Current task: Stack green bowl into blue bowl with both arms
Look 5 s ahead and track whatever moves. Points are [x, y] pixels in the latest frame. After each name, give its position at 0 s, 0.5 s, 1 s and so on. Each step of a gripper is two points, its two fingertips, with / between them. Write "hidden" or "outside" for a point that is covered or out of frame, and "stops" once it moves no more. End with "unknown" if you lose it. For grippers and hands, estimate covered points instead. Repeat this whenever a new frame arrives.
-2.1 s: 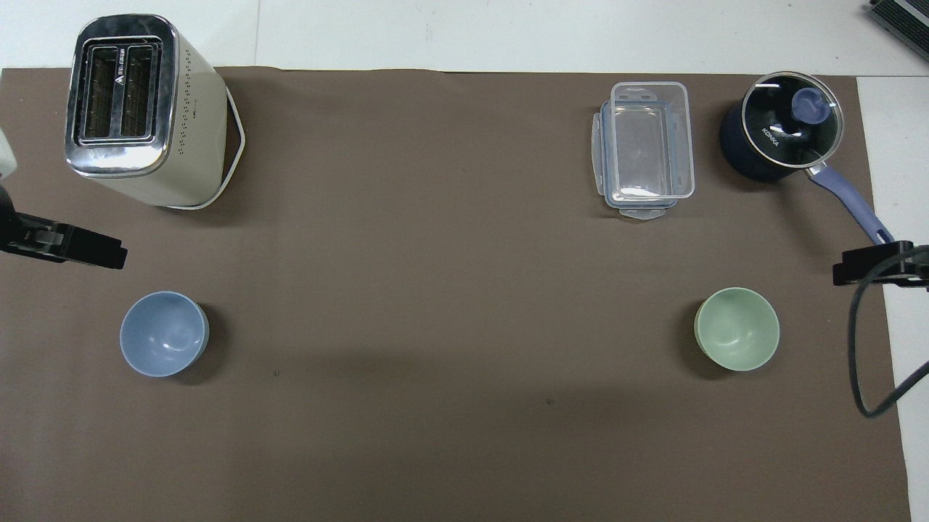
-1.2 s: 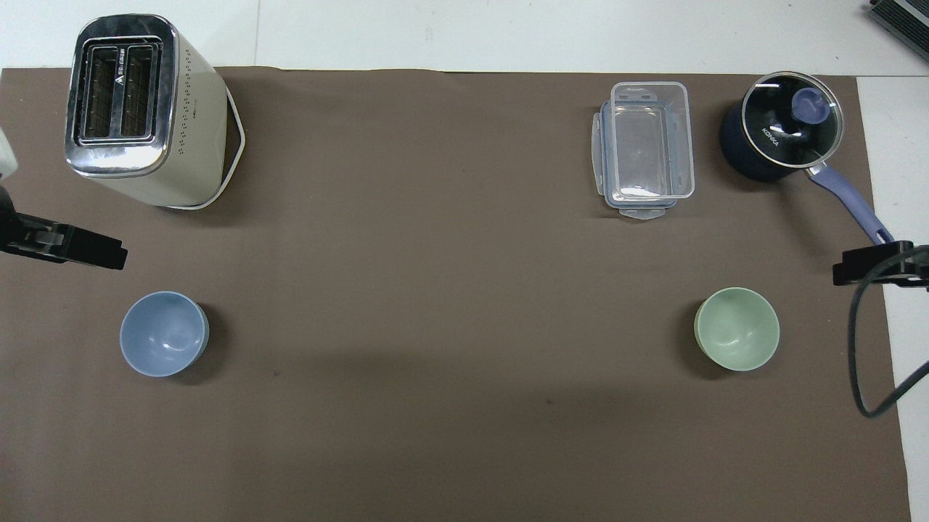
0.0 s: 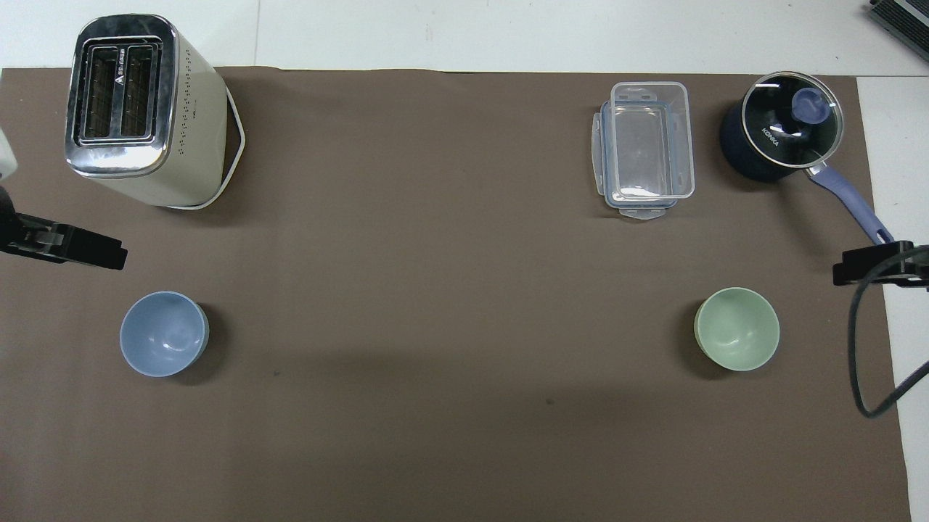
blue bowl: [164, 334] [164, 334] [164, 334] [164, 334] [164, 334] [164, 334] [164, 334] [164, 334] [164, 334] [163, 337] [199, 326]
robot's left gripper: [115, 257]/[33, 243] [115, 257]/[33, 243] [115, 257]/[33, 243] [118, 258]/[36, 243] [105, 256]/[26, 246] [68, 273]/[1, 265] [93, 294]/[36, 288] [131, 310]/[82, 307] [145, 324]/[110, 323] [131, 336]/[129, 336] [151, 318]/[148, 318]

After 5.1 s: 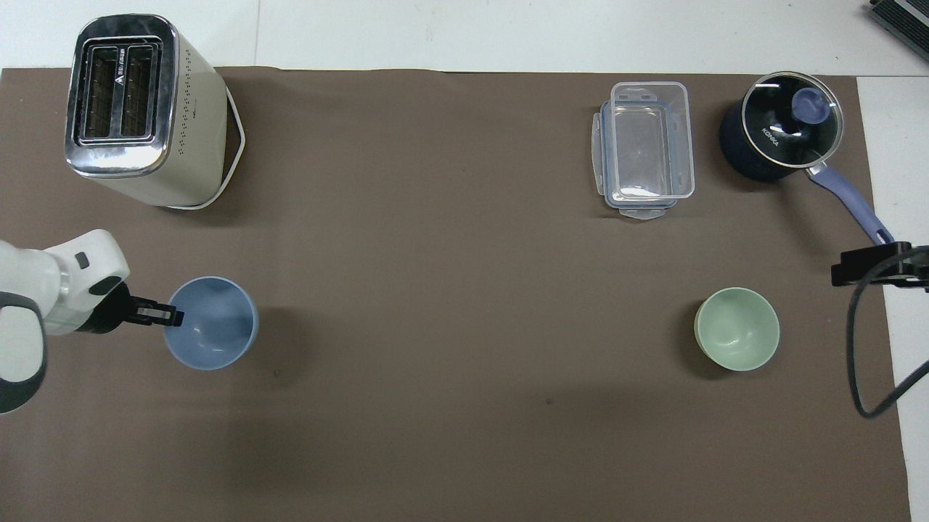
blue bowl: [211, 322] [350, 318] [411, 325] [441, 336] stops
robot's left gripper: [174, 316]/[172, 315] [318, 314]/[316, 314] [399, 331]/[397, 331] [409, 334]/[394, 334] [418, 298]/[364, 298] [309, 268]/[247, 263] [158, 248]/[84, 239] [79, 241]/outside [77, 235]/outside [81, 239]/[0, 224] [83, 242]/[2, 227]
robot's right gripper: [928, 280]/[840, 274] [928, 280]/[840, 274] [928, 280]/[840, 274] [928, 280]/[840, 274] [928, 280]/[840, 274] [928, 280]/[840, 274] [928, 280]/[840, 274] [927, 278]/[840, 273] [900, 236]/[822, 236] [824, 264]/[764, 267] [798, 298]/[745, 301]

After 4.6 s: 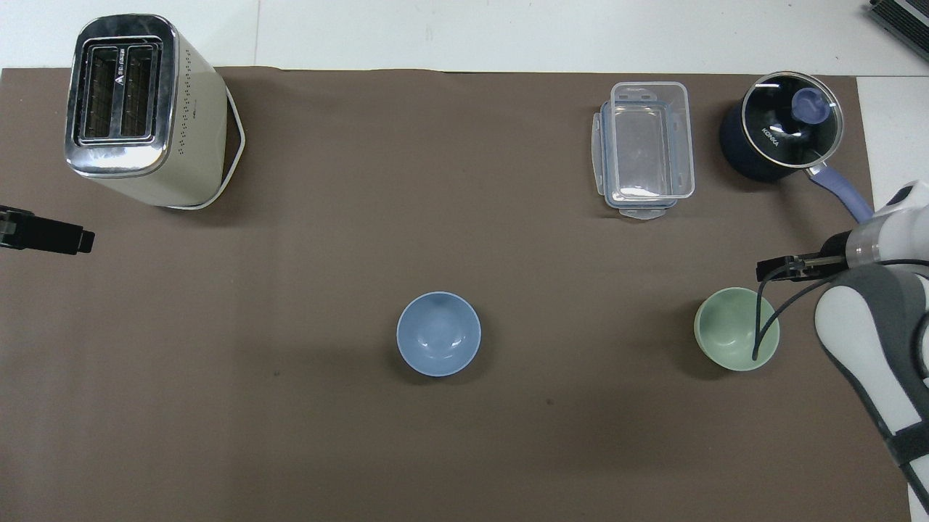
green bowl: [736, 329] [736, 329] [736, 328] [726, 301] [710, 272] [638, 251] [547, 261] [486, 283] [443, 306] [435, 317] [434, 325]
robot's right gripper: [820, 269]/[761, 272] [798, 301]/[745, 304] [783, 313]/[746, 315] [767, 313]/[764, 313] [744, 263]/[741, 263] [649, 248]/[646, 248] [568, 270]/[565, 269] [506, 302]/[503, 301] [486, 318]/[483, 317] [477, 320]/[475, 320] [476, 329]/[473, 329]

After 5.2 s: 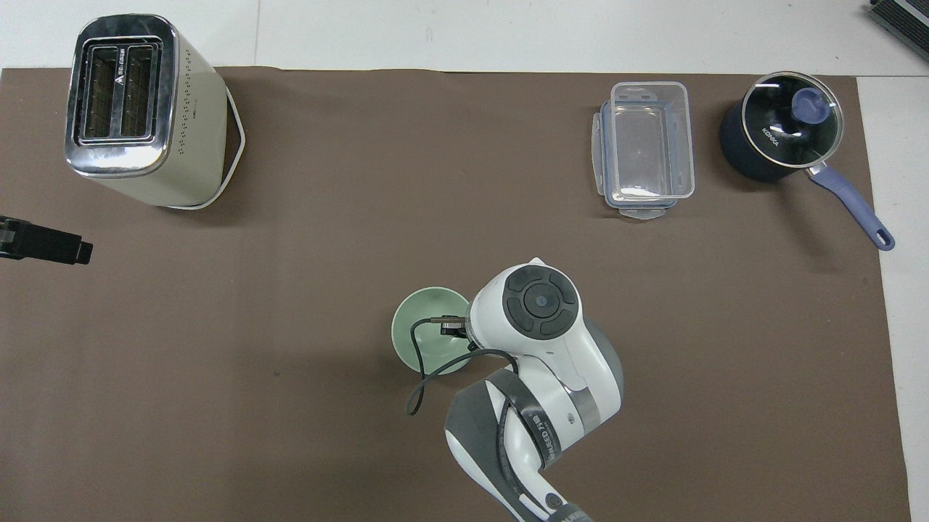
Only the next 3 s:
robot's right gripper: [478, 332]/[475, 332] [493, 331]/[461, 328] [578, 251]/[520, 242] [694, 230]/[627, 221] [804, 234]/[725, 221] outside/[844, 230] [910, 268]/[824, 250]

